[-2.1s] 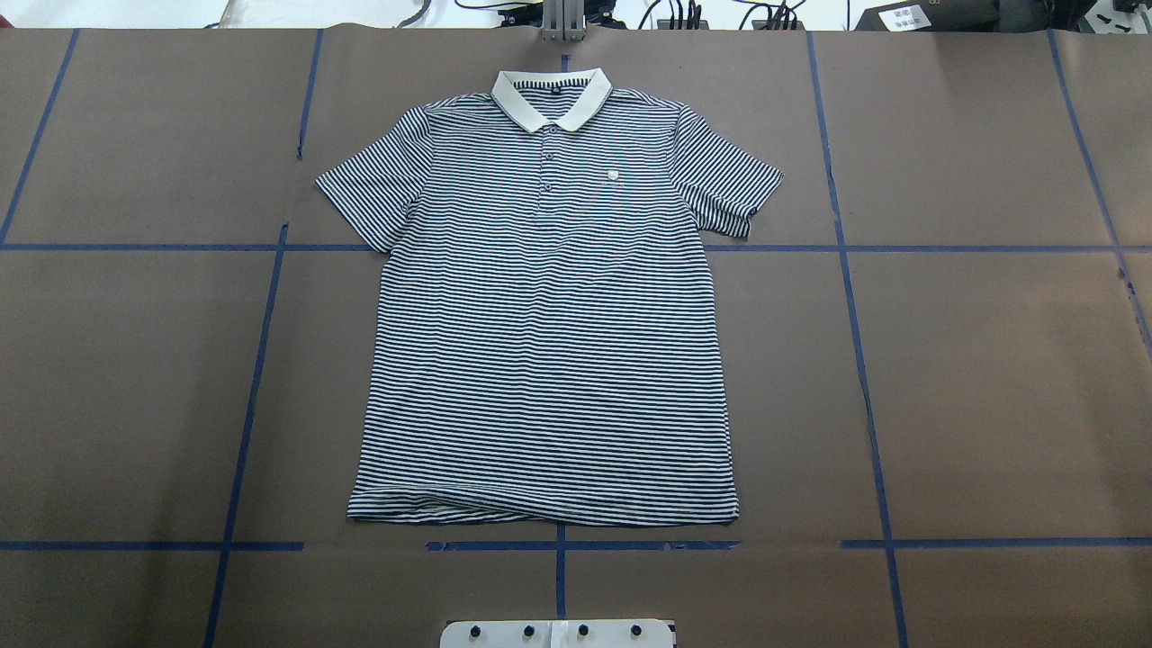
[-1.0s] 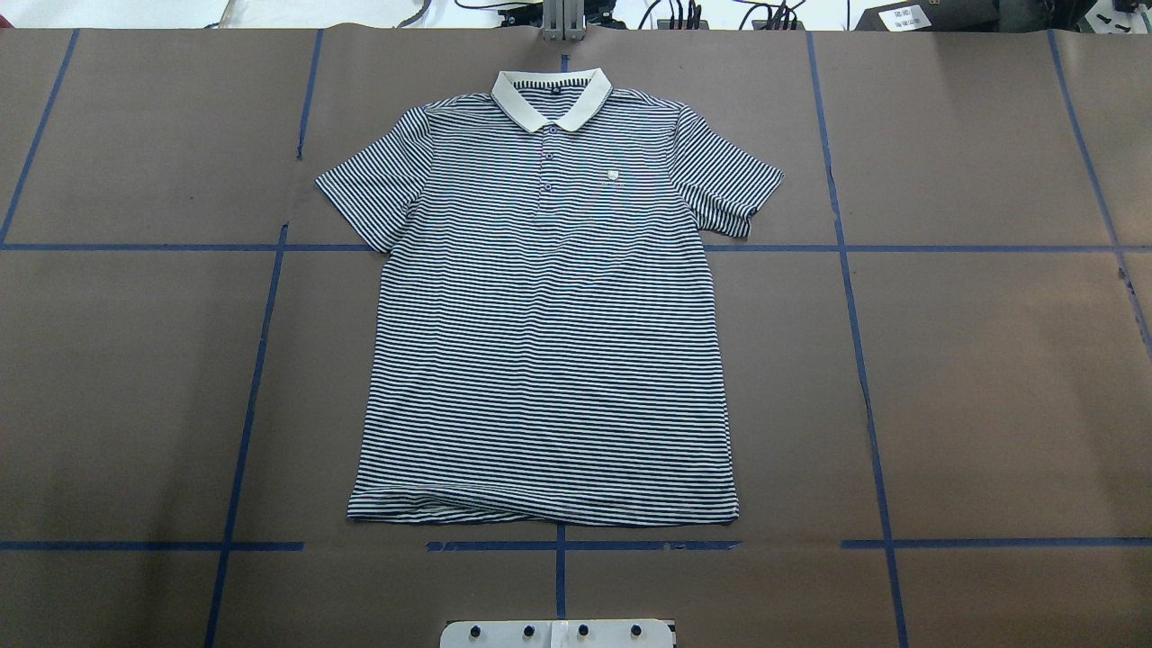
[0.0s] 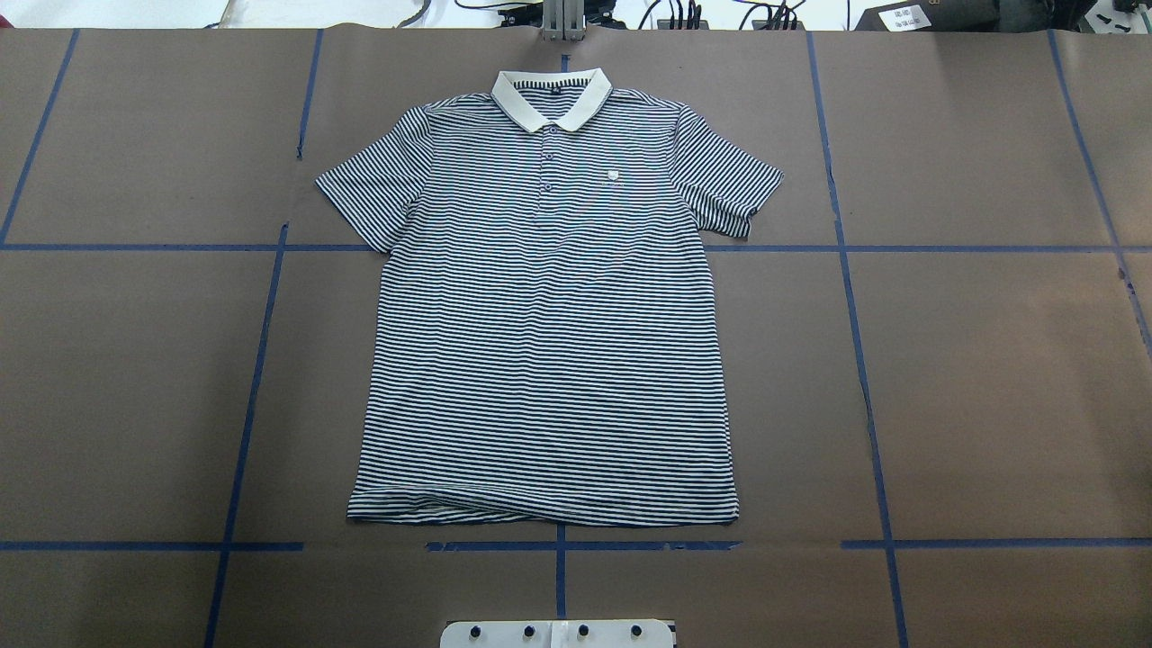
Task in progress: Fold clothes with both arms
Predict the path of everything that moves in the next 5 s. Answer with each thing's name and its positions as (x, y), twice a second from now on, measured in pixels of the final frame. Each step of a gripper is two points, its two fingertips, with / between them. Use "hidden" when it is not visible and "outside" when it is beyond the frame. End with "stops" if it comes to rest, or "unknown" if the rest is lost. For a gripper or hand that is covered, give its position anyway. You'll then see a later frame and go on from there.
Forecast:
robot's right gripper: outside (1116, 173)/outside (889, 148)/(940, 160) (797, 146)/(839, 157) (764, 141)/(800, 152) (749, 131)/(784, 141) (745, 134)/(779, 144) (748, 148)/(780, 157) (753, 163)/(786, 171) (756, 170)/(788, 178) (762, 173)/(787, 179)

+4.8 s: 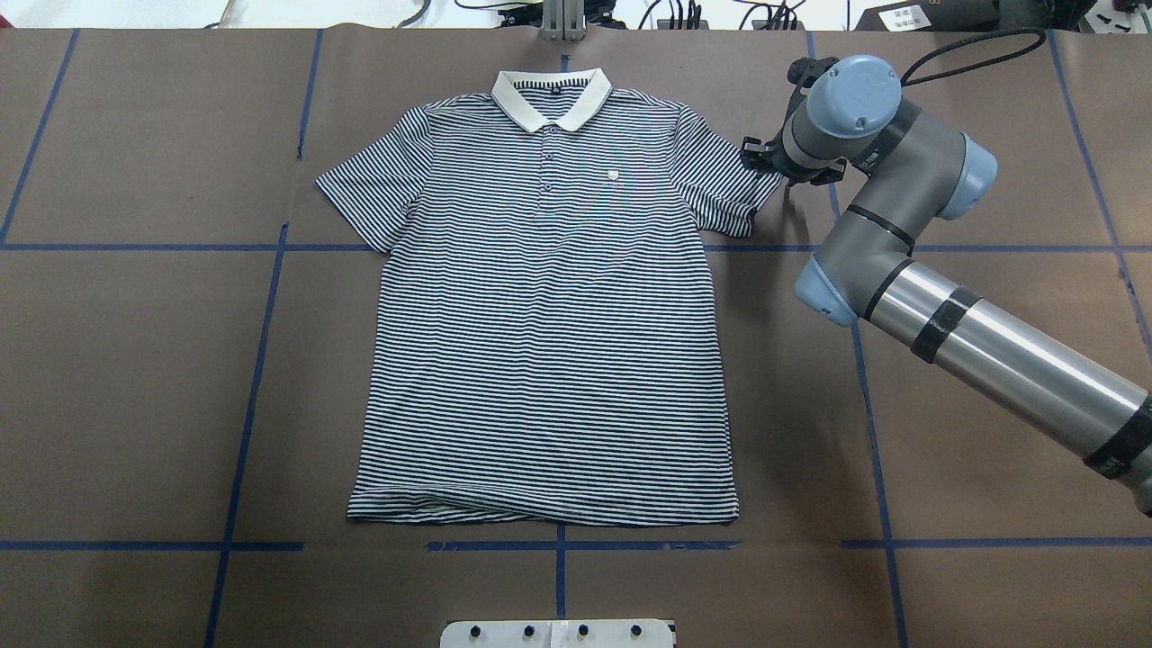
robot's left gripper: outside outside outside outside outside outside outside outside outside/(42, 83) (148, 76)/(207, 97) (238, 114)/(295, 111)
robot's right gripper: (759, 172)/(789, 179) (773, 176)/(781, 177) (772, 173)/(772, 173) (723, 147)/(723, 147) (626, 157)/(626, 157) (599, 161)/(599, 161) (588, 122)/(617, 137) (674, 19)/(743, 35) outside (1053, 60)/(1122, 52) (1125, 132)/outside

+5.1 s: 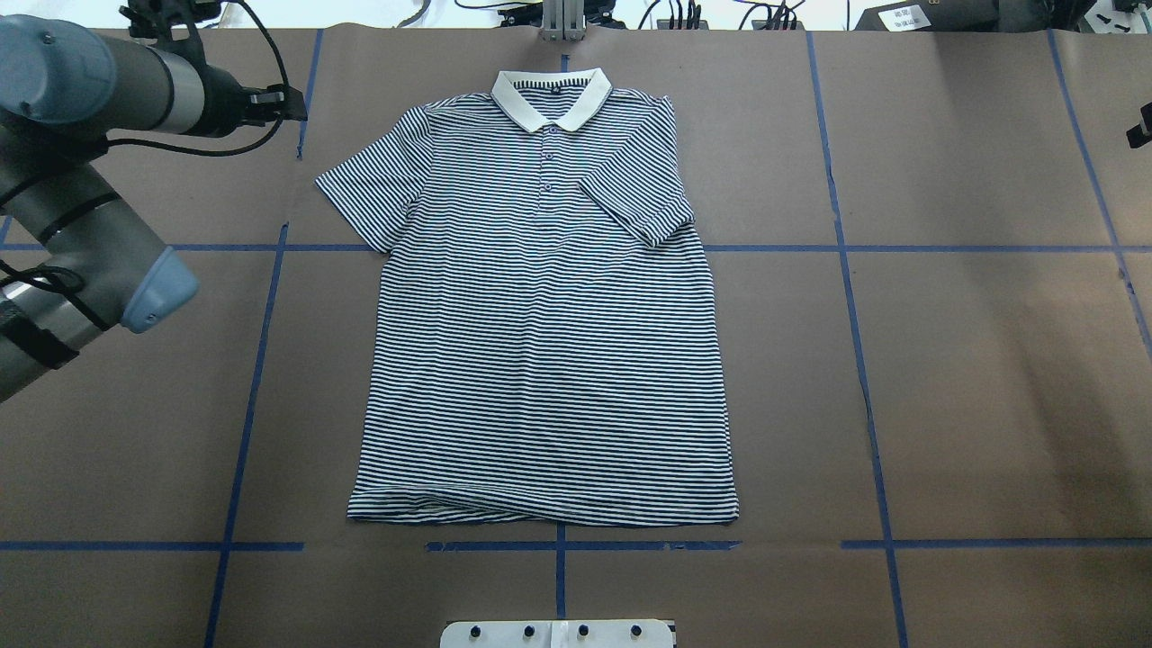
robot's left gripper: (259, 119)/(307, 113) (297, 143)/(330, 138) (306, 155)/(335, 152) (307, 155)/(337, 155) (310, 159)/(338, 159) (314, 168)/(341, 169) (314, 175)/(341, 175) (324, 178)/(342, 179) (350, 168)/(351, 168) (423, 162)/(424, 162) (469, 169)/(471, 169)

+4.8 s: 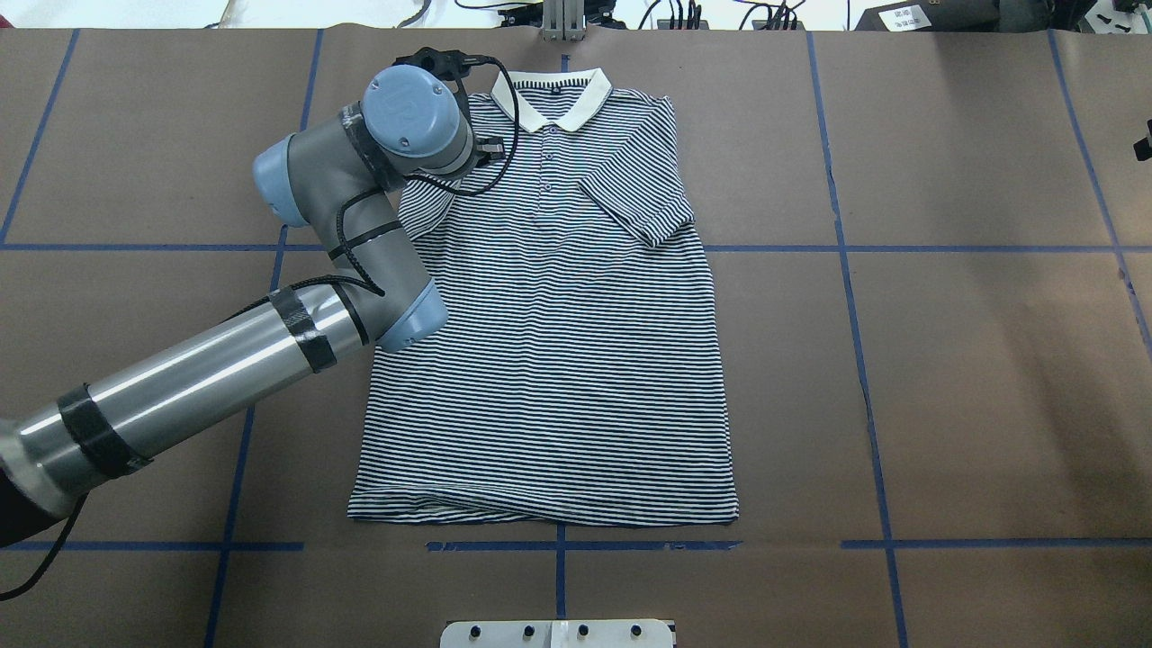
robot's left gripper: (464, 166)/(465, 166) (464, 168)/(490, 169) (427, 178)/(491, 187) (414, 260)/(478, 272) (386, 354)/(451, 361) (371, 450)/(416, 449) (348, 491)/(389, 490) (353, 511)/(390, 509) (351, 510)/(387, 509) (348, 509)/(384, 508) (357, 507)/(377, 506)
robot's right gripper: (1139, 153)/outside (1135, 149)/outside (1089, 165)/outside (970, 262)/(1043, 276) (819, 370)/(888, 395) (775, 435)/(839, 461) (770, 445)/(834, 470) stops

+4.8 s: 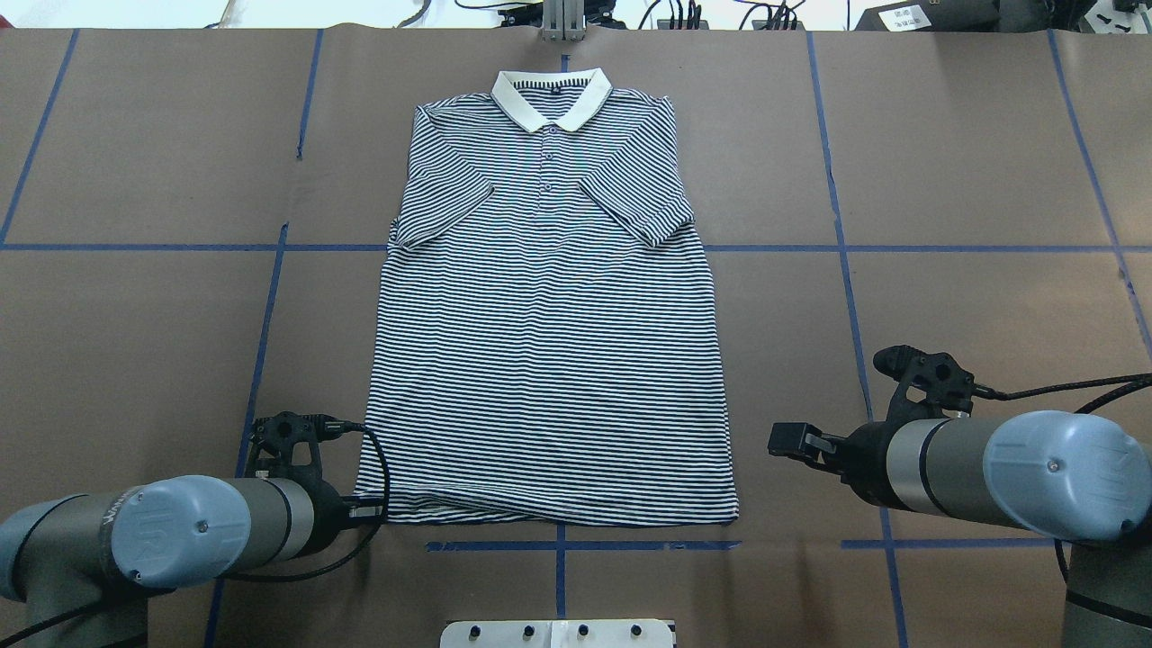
robot's left gripper: (351, 508)/(382, 507) (366, 501)/(367, 501) (373, 490)/(373, 490) (373, 482)/(374, 482) stops
robot's right gripper: (774, 445)/(839, 471) (772, 446)/(838, 472) (753, 454)/(802, 479) (715, 467)/(750, 487) (713, 481)/(749, 499) (715, 486)/(750, 503) (705, 490)/(737, 505) (717, 496)/(723, 499) (731, 499)/(731, 499) (717, 502)/(734, 510) (707, 501)/(744, 518)

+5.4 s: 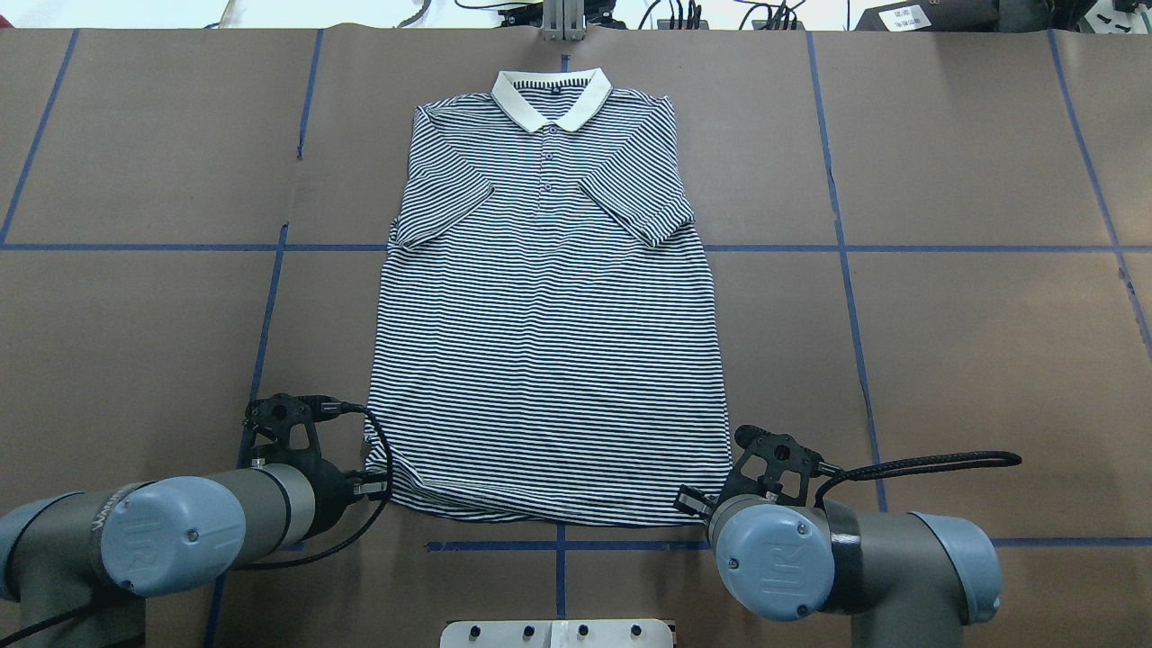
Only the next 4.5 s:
striped polo shirt: (547, 315) (547, 315) (547, 315) (551, 360) (556, 407) (555, 367) (555, 321) stops
robot's left gripper: (374, 476)/(374, 476) (374, 476)/(374, 476) (372, 476)/(373, 475) (325, 535)/(326, 535) (303, 539)/(304, 539) (327, 336)/(328, 336) (373, 224)/(374, 224) (390, 210)/(391, 210) (387, 213)/(389, 214) (347, 223)/(400, 238)
robot's right gripper: (709, 503)/(742, 518) (720, 509)/(723, 510) (722, 503)/(724, 504) (765, 544)/(767, 545) (810, 536)/(812, 537) (787, 380)/(789, 381) (733, 277)/(734, 278) (710, 232)/(711, 233) (713, 221)/(720, 224) (717, 196)/(763, 210)

